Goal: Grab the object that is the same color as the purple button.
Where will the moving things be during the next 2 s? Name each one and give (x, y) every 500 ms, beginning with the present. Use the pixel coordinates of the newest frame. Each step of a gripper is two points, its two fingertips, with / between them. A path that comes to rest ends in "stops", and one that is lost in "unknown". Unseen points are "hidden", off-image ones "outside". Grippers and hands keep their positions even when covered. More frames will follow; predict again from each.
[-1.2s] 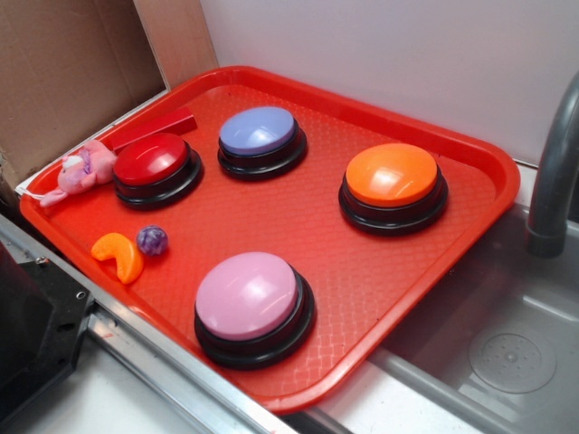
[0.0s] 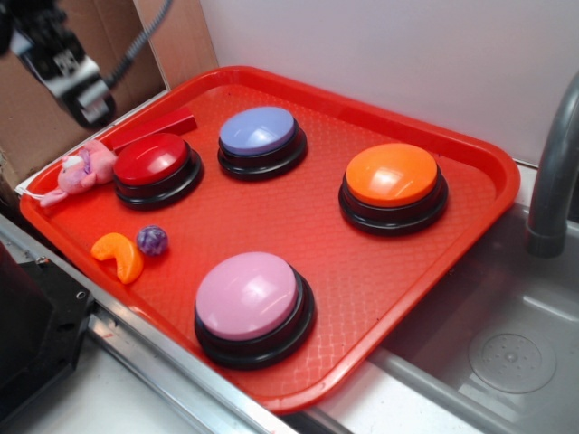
robot's right gripper: (65, 75)/(103, 104) (114, 145)/(151, 174) (139, 187)/(176, 217) (145, 220)/(186, 249) (150, 231)/(184, 257)

